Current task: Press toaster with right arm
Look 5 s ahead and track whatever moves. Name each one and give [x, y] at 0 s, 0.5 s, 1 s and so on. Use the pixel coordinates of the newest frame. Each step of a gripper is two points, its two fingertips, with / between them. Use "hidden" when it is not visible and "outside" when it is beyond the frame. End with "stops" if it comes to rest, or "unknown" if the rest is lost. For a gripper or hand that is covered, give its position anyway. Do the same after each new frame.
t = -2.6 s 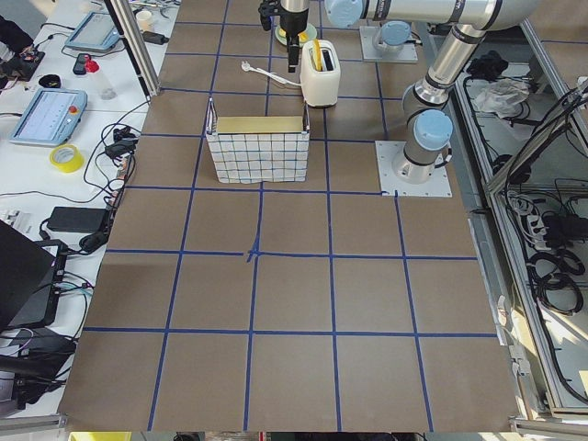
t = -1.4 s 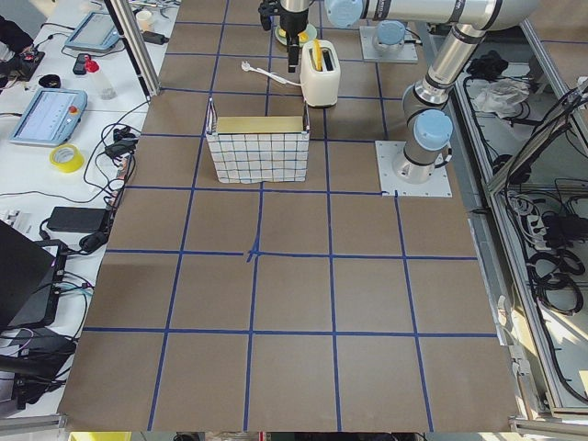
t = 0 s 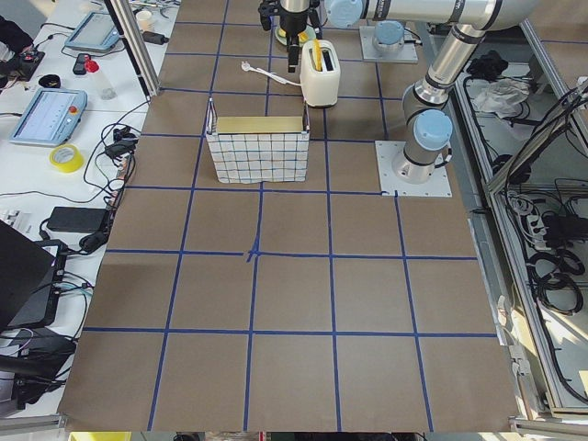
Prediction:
right gripper: [318, 40]/[321, 40] [318, 44]/[321, 44] [317, 49]/[320, 49] [316, 54]/[319, 54] [316, 55]/[319, 55] [316, 56]/[319, 56] [316, 56]/[319, 56] [316, 54]/[319, 54] outside outside outside

